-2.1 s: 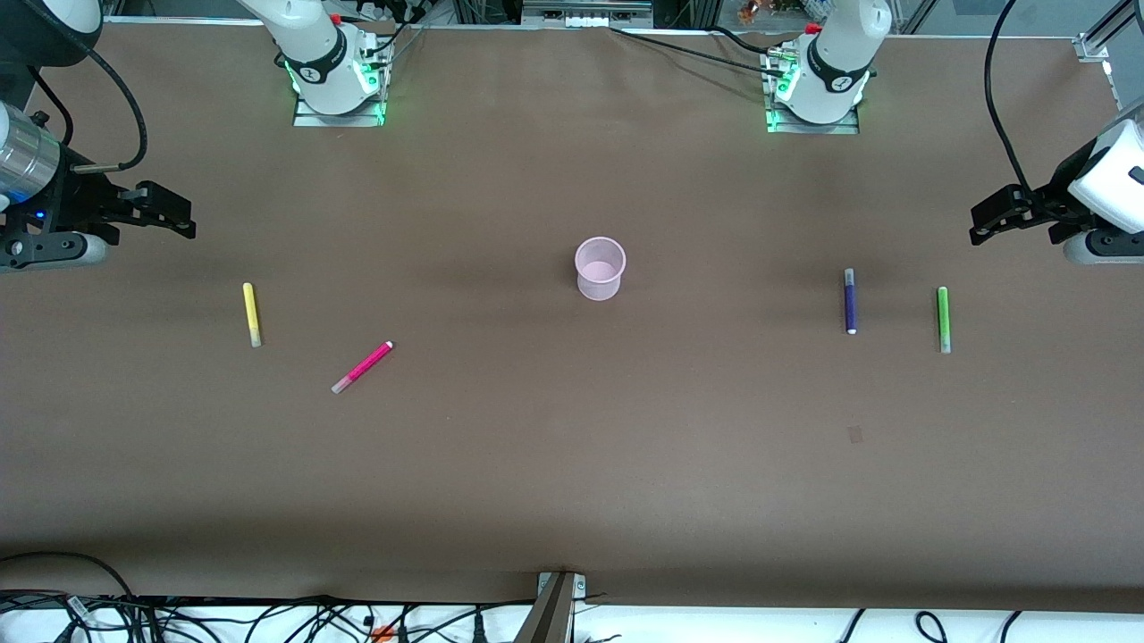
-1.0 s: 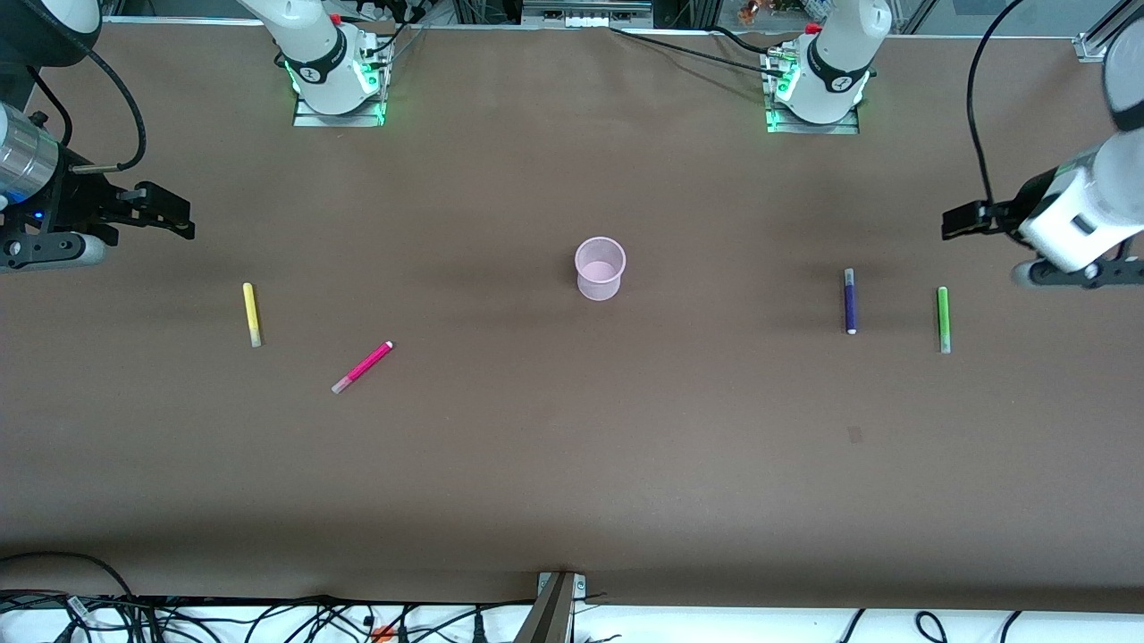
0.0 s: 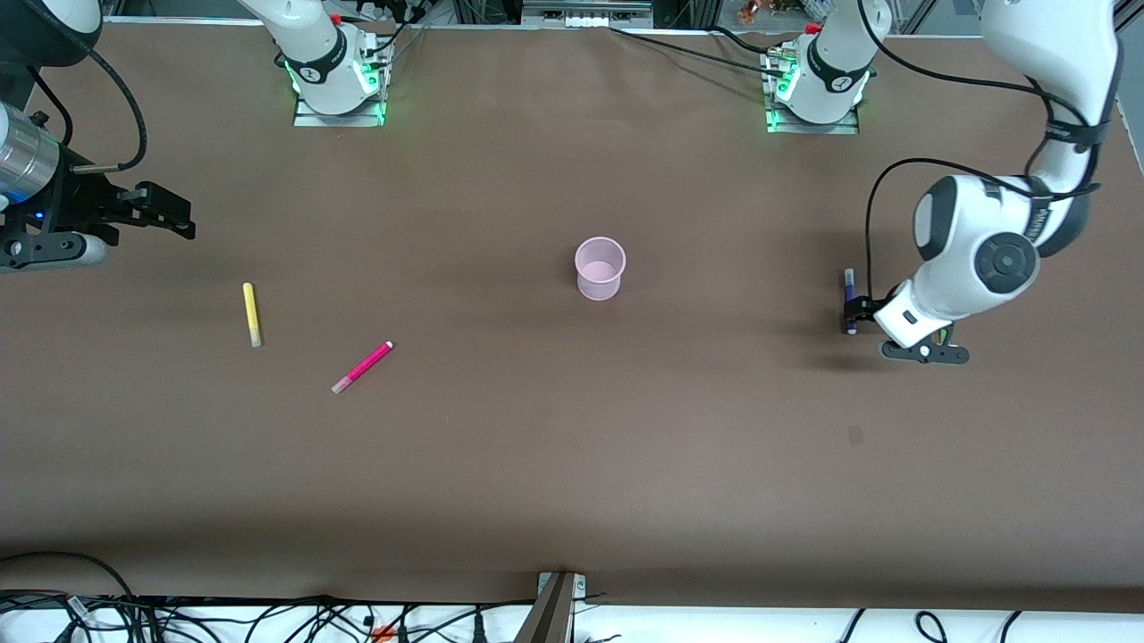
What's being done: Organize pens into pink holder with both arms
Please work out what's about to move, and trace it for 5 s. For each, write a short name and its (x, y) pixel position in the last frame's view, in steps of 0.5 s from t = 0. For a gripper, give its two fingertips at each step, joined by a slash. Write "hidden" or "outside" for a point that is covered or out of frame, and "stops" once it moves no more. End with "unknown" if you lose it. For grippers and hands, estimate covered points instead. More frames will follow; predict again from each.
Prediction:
purple pen: (851, 300) (851, 300) (852, 294) (854, 279) (821, 267) (749, 275) (668, 288) (613, 281) (586, 263) (592, 265) (595, 263)
robot's left gripper: (851, 317)/(901, 322) (833, 320)/(875, 326) (841, 325)/(851, 326) (845, 310)/(854, 312) (835, 293)/(844, 296) (726, 292)/(732, 298) (644, 287)/(645, 298) (593, 272)/(592, 284) (572, 253)/(571, 263) (576, 230)/(573, 267) (584, 220)/(587, 274)
robot's right gripper: (120, 238)/(189, 233) (120, 238)/(190, 233) (121, 238)/(190, 233) (121, 238)/(190, 233) (124, 238)/(193, 232) (124, 238)/(193, 232) (124, 238)/(193, 232) (124, 238)/(193, 232) (130, 241)/(198, 234) (192, 278)/(250, 275) (262, 306)/(316, 312)

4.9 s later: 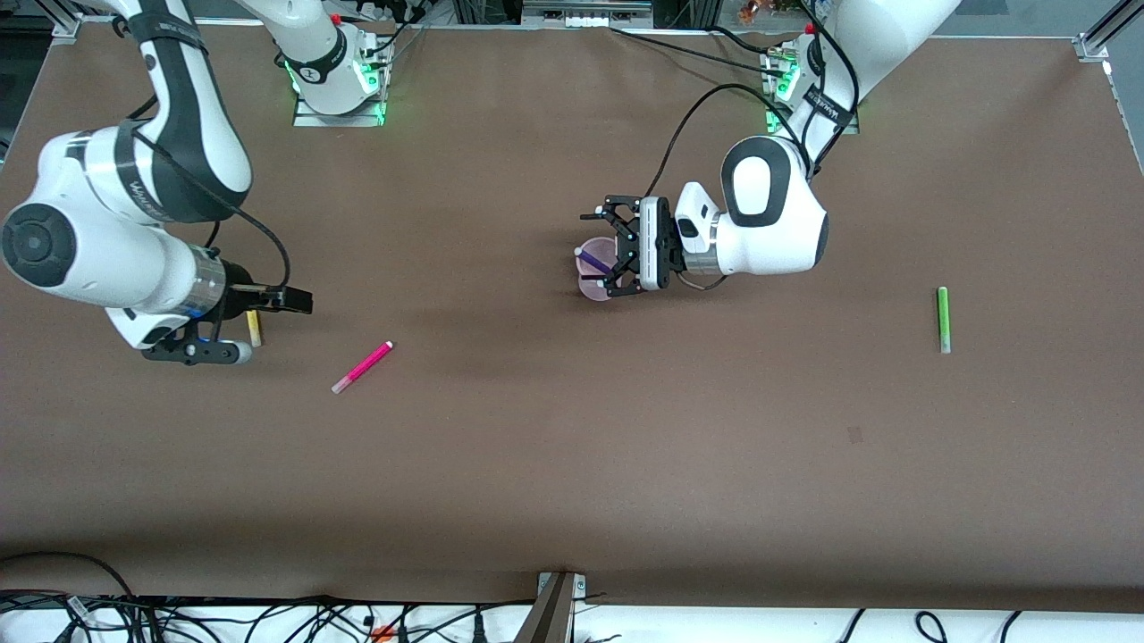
pink pen: (363, 366) (363, 366) (363, 366) (360, 365) (368, 360) (411, 340) (518, 293) (605, 269) (623, 248) (617, 238) (615, 242)
robot's left gripper: (582, 220)/(583, 275) (606, 221)/(614, 271) (703, 229)/(715, 278) (807, 271)/(835, 310) (839, 303)/(891, 325) (917, 321)/(986, 326) (949, 217)/(1029, 222) (961, 229)/(1038, 233) (974, 231)/(1049, 236) (965, 229)/(1040, 235) (961, 229)/(1036, 235)
robot's right gripper: (253, 304)/(307, 308) (320, 324)/(366, 339) (345, 341)/(379, 355) (359, 350)/(374, 357) (366, 351)/(374, 355) (413, 323)/(419, 329) (529, 286)/(533, 295) (624, 259)/(626, 269) (630, 238)/(633, 248) (624, 229)/(627, 238) (621, 232)/(624, 241)

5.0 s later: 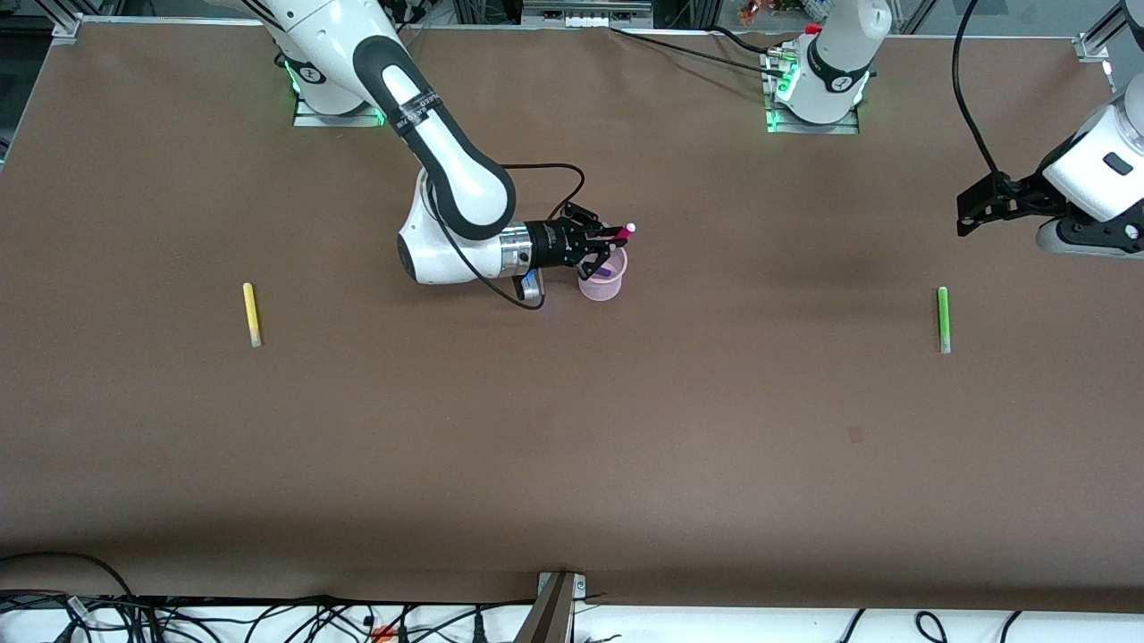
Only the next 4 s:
pink pen: (615, 241) (611, 255) (608, 264) stops
robot's right gripper: (621, 232)/(624, 241) (620, 238)/(623, 247) (613, 229)/(624, 264) (542, 259)/(561, 300) (435, 247)/(469, 277) (272, 208)/(322, 219) (141, 221)/(205, 217) (138, 199)/(205, 197) (118, 189)/(188, 186)

